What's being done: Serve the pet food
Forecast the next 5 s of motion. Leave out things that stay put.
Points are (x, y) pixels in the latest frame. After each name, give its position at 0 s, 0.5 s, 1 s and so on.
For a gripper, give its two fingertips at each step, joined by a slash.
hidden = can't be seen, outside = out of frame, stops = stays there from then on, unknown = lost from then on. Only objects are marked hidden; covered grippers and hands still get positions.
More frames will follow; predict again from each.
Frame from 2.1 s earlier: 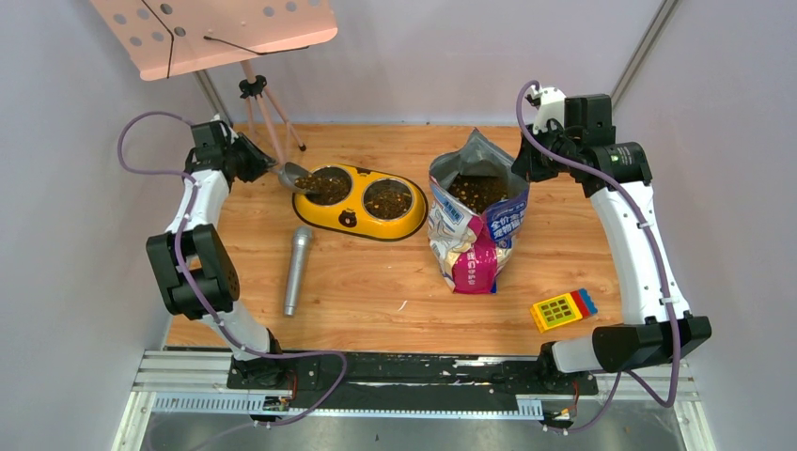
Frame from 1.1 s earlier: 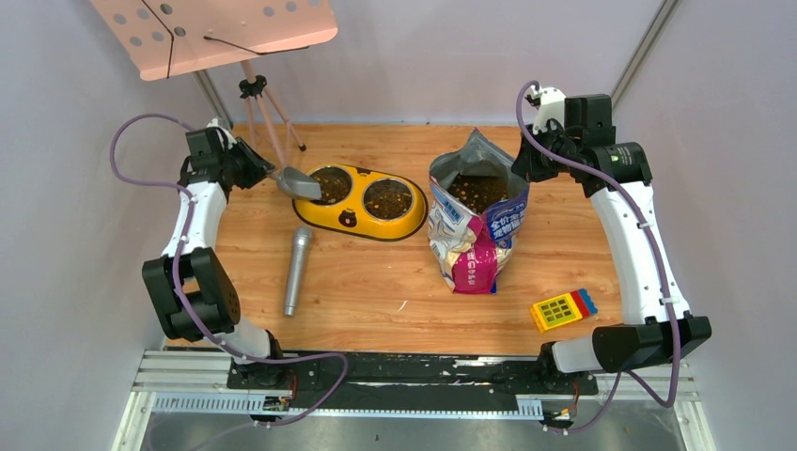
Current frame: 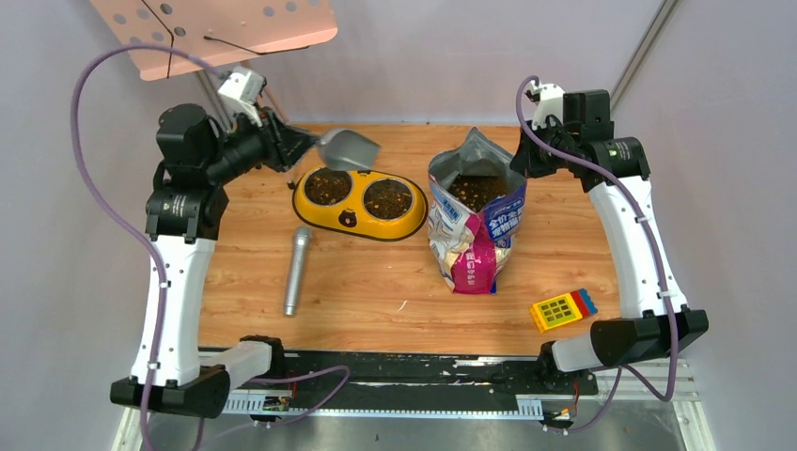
metal scoop: (342, 148) (435, 159) (455, 172) (463, 183) (466, 192) (465, 192) (467, 189) (469, 186) (469, 181) (461, 172) (462, 170)
robot's left gripper: (312, 134)/(317, 136) (407, 130)/(411, 135) (443, 144)/(448, 148) (452, 168)/(458, 172) (456, 180)/(462, 183) (461, 184)/(466, 186) (464, 181)/(469, 182) (462, 176)/(467, 176) (450, 158)/(455, 156) (432, 156)/(436, 152) (413, 149)/(415, 144)

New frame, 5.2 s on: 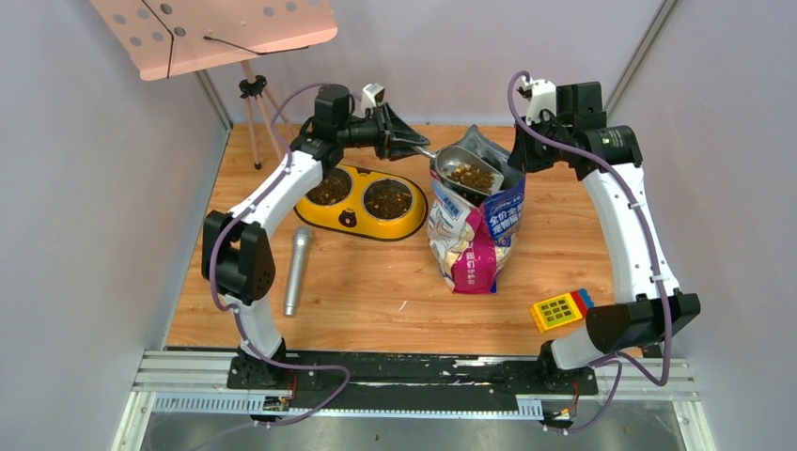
metal scoop: (462, 168) (462, 165) (460, 161) (452, 161) (451, 159) (450, 152) (407, 141) (380, 159) (364, 184) (353, 191) (355, 189)
robot's left gripper: (427, 147)/(429, 142) (430, 138)/(431, 133) (427, 136)/(429, 131) (410, 139)/(411, 134) (420, 139)/(421, 134) (414, 127)/(414, 122) (369, 124)/(370, 119) (338, 152)/(338, 147) (328, 176)/(328, 171) (323, 186)/(326, 182) (327, 175)/(330, 172)

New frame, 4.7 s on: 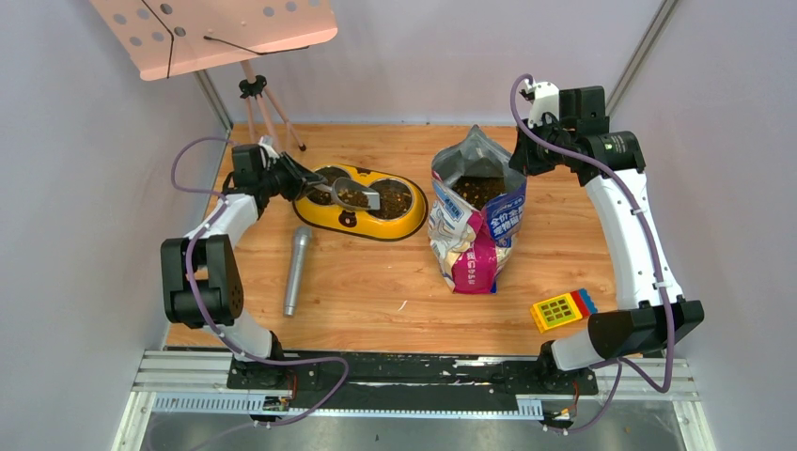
metal scoop: (349, 193) (361, 186) (365, 184) (360, 178) (358, 177) (359, 178) (364, 180) (372, 176) stops
robot's left gripper: (322, 183)/(324, 180) (336, 172)/(340, 169) (350, 173)/(354, 171) (345, 168)/(350, 166) (340, 163)/(345, 162) (350, 163)/(356, 163) (354, 165)/(360, 165) (361, 157)/(367, 157) stops

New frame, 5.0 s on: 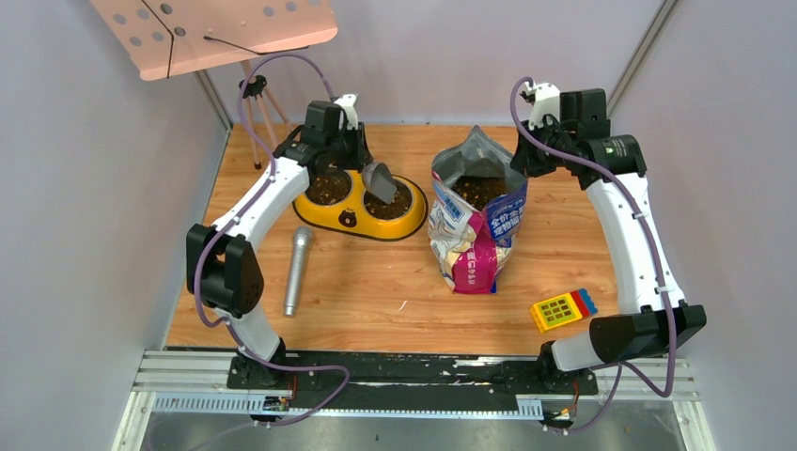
metal scoop: (377, 179) (377, 184) (383, 219) (390, 255) (372, 264) (363, 265) stops
silver microphone: (298, 269) (298, 269) (298, 269) (298, 269) (298, 269) (298, 269) (278, 269) (258, 274) (239, 280) (219, 287) (201, 296)
robot's left gripper: (366, 160)/(372, 160) (367, 165)/(372, 165) (363, 161)/(369, 162) (365, 231)/(369, 228) (344, 245)/(347, 241) (318, 250)/(330, 239) (310, 222)/(327, 216) (407, 202)/(417, 218) (448, 205)/(460, 223) (464, 206)/(475, 218) (464, 202)/(477, 221)
robot's right gripper: (513, 164)/(514, 164) (515, 166)/(516, 166) (516, 166)/(517, 166) (515, 166)/(516, 166) (513, 166)/(514, 166) (512, 166)/(513, 166) (512, 166)/(513, 166) (494, 146)/(513, 141) (476, 122)/(496, 124) (493, 120)/(494, 121) (554, 122)/(555, 122)

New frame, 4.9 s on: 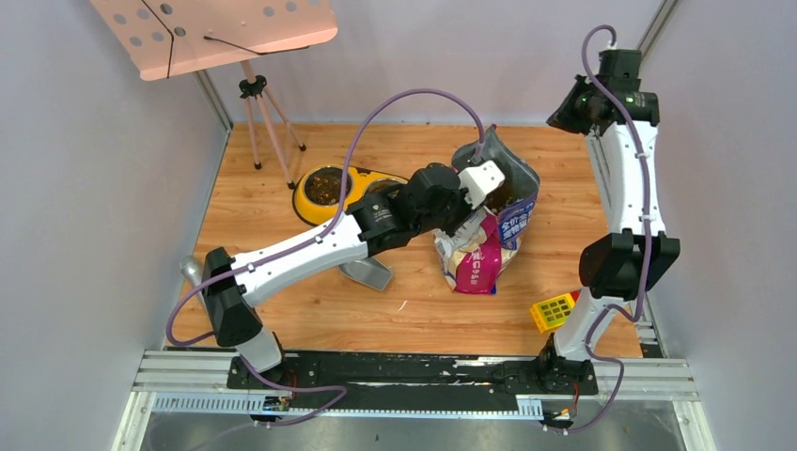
pink and blue cat food bag: (486, 213) (486, 213) (486, 213) (487, 213) (488, 214) (490, 212) (492, 209) (492, 208) (490, 210) (484, 215) (466, 223)
silver microphone: (203, 295) (188, 305) stops
robot's left gripper: (465, 204)/(471, 212) (471, 205)/(488, 235) (470, 205)/(487, 236) (485, 207)/(504, 243) (486, 206)/(494, 219) (452, 198)/(452, 198) (427, 186)/(445, 219) (468, 193)/(486, 220) (468, 199)/(468, 199) (443, 224)/(443, 224) (418, 215)/(418, 215)
robot's right gripper: (548, 121)/(549, 122) (545, 127)/(547, 128) (533, 101)/(551, 110) (479, 126)/(498, 129) (495, 134)/(503, 136) (529, 131)/(530, 131) (545, 128)/(563, 136) (556, 129)/(580, 125) (557, 139)/(578, 133) (553, 156)/(575, 137) (538, 180)/(549, 154)

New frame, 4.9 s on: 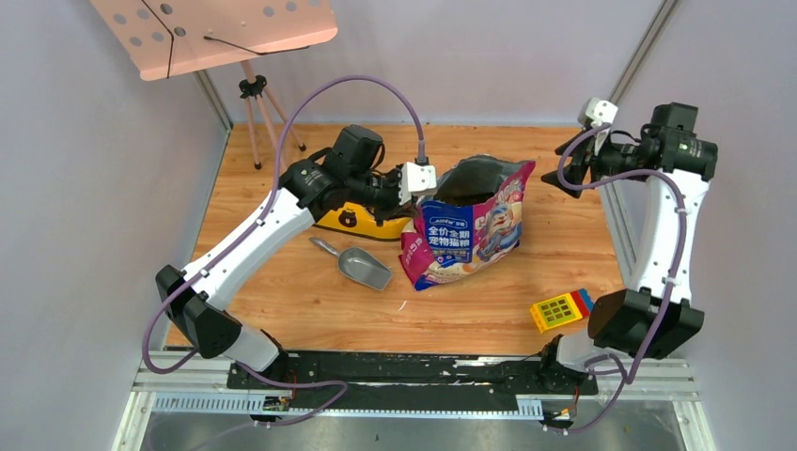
robot's left gripper: (419, 215)/(419, 215) (417, 214)/(417, 214) (401, 206)/(401, 206) (405, 190)/(409, 210) (429, 191)/(431, 214) (421, 195)/(421, 195) stops
robot's right gripper: (542, 177)/(554, 152) (506, 188)/(510, 163) (524, 189)/(525, 187) (528, 202)/(529, 199) (511, 209)/(514, 195) (527, 196)/(528, 195) (524, 201)/(526, 194) (489, 206)/(491, 190) (463, 204)/(464, 193) (470, 201)/(471, 195) (486, 199)/(486, 198)

